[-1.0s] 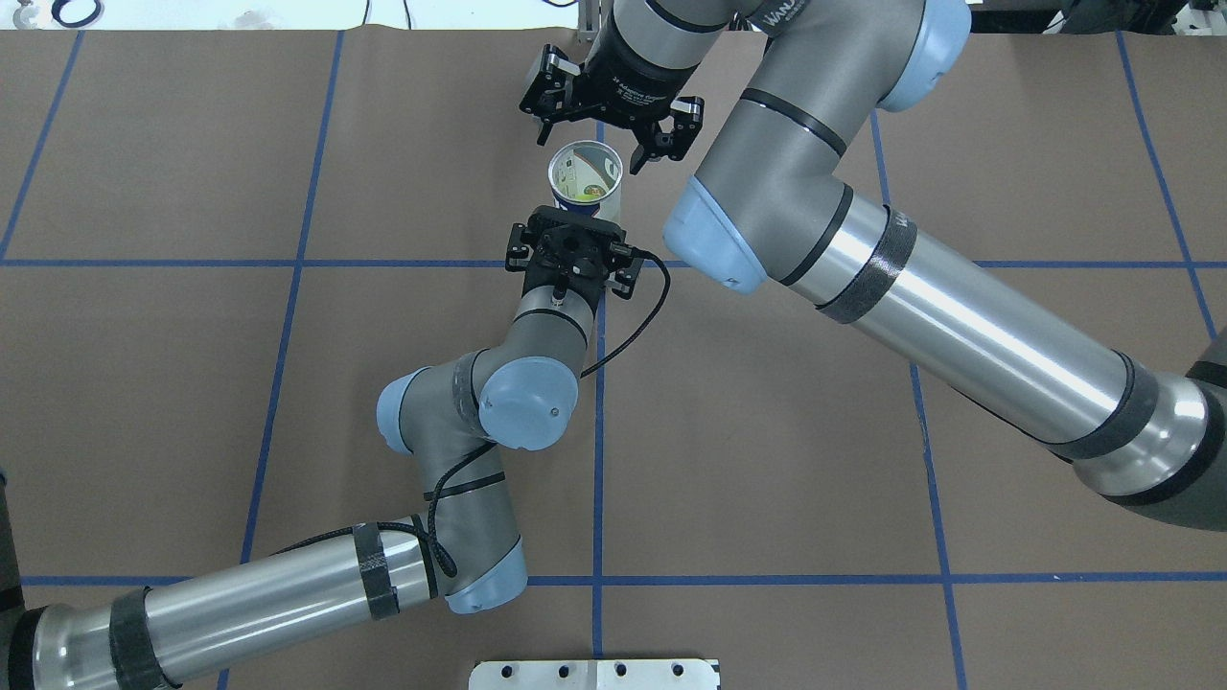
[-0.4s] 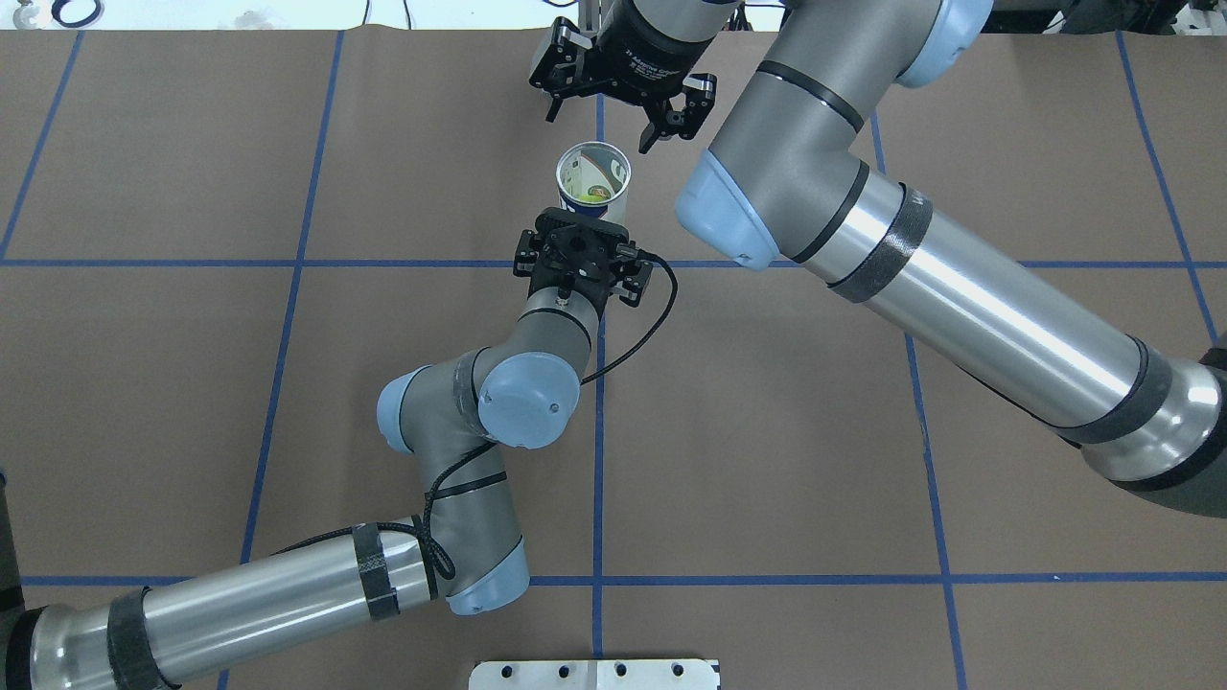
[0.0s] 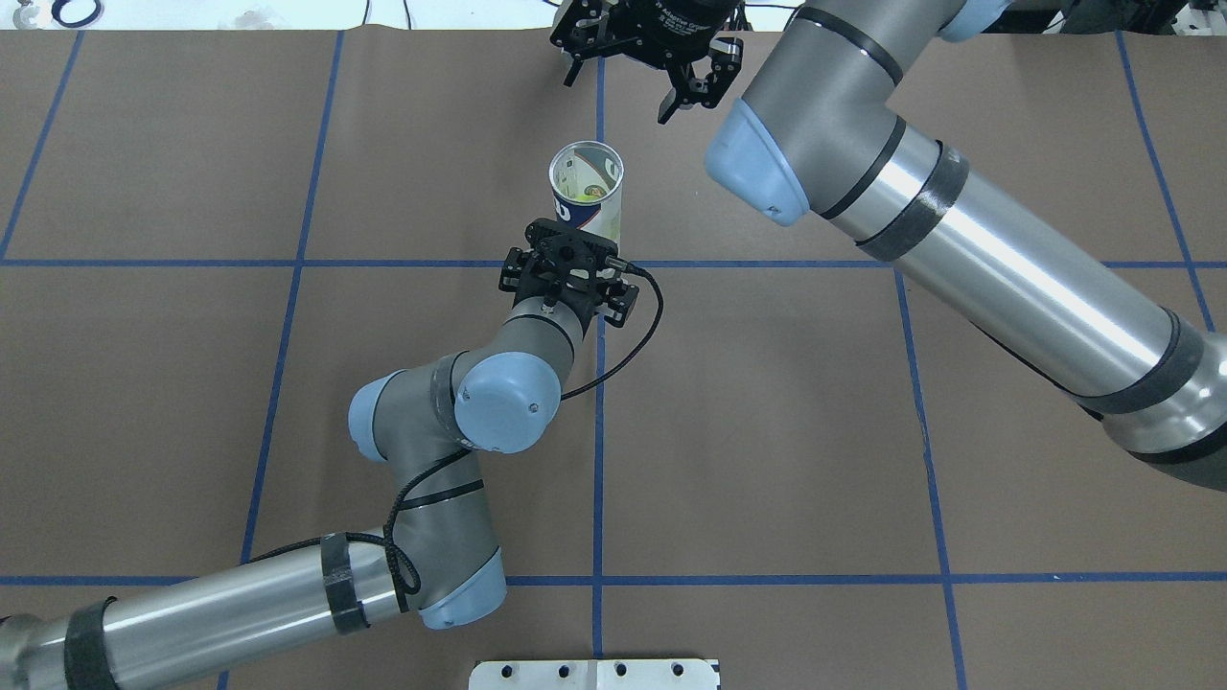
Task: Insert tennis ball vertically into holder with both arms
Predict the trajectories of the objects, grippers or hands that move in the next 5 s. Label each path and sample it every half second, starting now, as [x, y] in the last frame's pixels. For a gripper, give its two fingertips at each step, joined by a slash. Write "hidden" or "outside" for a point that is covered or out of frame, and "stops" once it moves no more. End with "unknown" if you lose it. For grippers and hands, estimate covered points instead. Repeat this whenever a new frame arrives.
robot's left gripper: [548, 250]/[615, 272] [506, 298]/[576, 327] [377, 255]/[453, 284] [179, 139]/[259, 174] outside/[28, 168] outside outside outside outside outside outside
robot's right gripper: [576, 81]/[661, 115] [630, 29]/[715, 71] [793, 28]/[872, 63] [979, 83]/[1051, 93] [1160, 151]/outside outside outside outside outside outside outside

